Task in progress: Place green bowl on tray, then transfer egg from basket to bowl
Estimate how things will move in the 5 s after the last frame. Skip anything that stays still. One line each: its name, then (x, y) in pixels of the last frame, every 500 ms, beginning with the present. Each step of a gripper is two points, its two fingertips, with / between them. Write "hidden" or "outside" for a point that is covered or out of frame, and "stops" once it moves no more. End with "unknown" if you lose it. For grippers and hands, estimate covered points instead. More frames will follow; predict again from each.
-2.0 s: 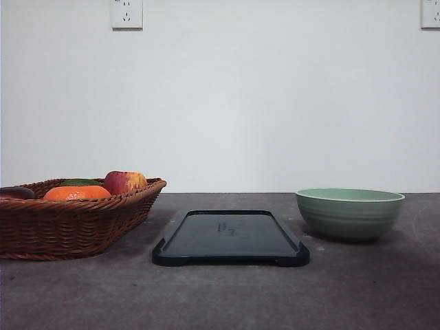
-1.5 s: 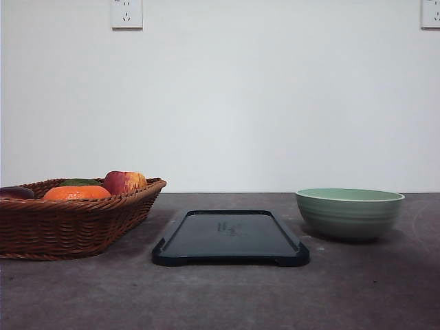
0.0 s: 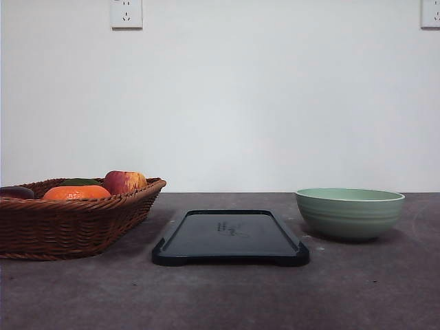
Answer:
green bowl: (350, 214) (350, 214) (350, 214) (350, 214) (350, 214) (320, 199) (284, 180) (247, 161) (235, 181) (223, 201) (219, 209)
robot's right gripper: outside (383, 25)/(399, 33) (392, 45)/(416, 54) (393, 104)/(420, 110) (383, 185)/(409, 190) (397, 214)/(397, 214) (369, 152)/(369, 152) (281, 154)/(281, 154) (255, 186)/(255, 186) (251, 200)/(255, 201) (246, 171)/(262, 175)

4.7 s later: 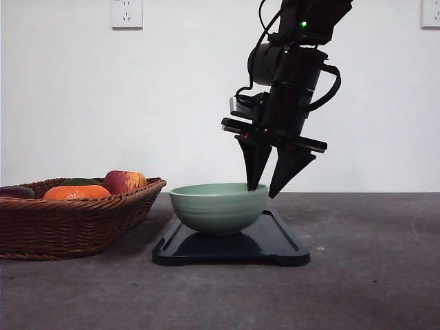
robot's left gripper: outside outside outside (51, 69)/(78, 51) (79, 130)/(106, 122) (79, 192)/(108, 188) (75, 216)/(104, 214) (72, 216)/(101, 215) (67, 228)/(96, 227) (76, 225)/(105, 223) (84, 224)/(99, 223)
robot's right gripper: (245, 178)/(262, 182) (264, 135)/(281, 140) (334, 109)/(354, 113) (356, 91)/(376, 95) (356, 91)/(377, 95) stops

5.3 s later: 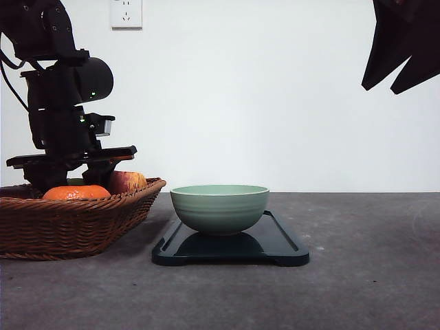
brown egg: hidden (79, 193) (101, 121) (190, 101) (221, 162) (217, 200) hidden hidden hidden hidden hidden
robot's left gripper: (84, 224)/(99, 223) (83, 212)/(98, 211) (115, 127)/(128, 122) (201, 110)/(213, 104) (230, 172)/(243, 169) (228, 211)/(241, 209) (230, 220)/(252, 218) (227, 188)/(249, 185) (211, 103)/(233, 96) (126, 89)/(149, 79) (31, 110)/(58, 100)

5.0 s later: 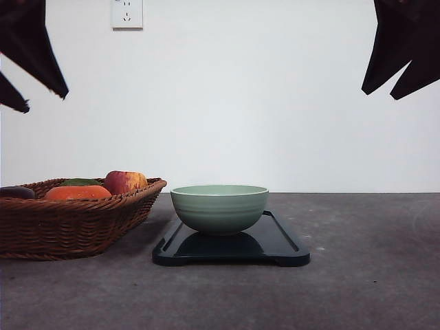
robot's left gripper: (33, 109)/(59, 99) (42, 106)/(42, 106) (33, 92)/(33, 92) outside outside stops
robot's right gripper: (359, 96)/(379, 101) (360, 99)/(361, 99) (357, 95)/(358, 95) (357, 95)/(358, 95) (357, 95)/(358, 95) (356, 95)/(358, 95) (427, 70)/(428, 70) outside stops

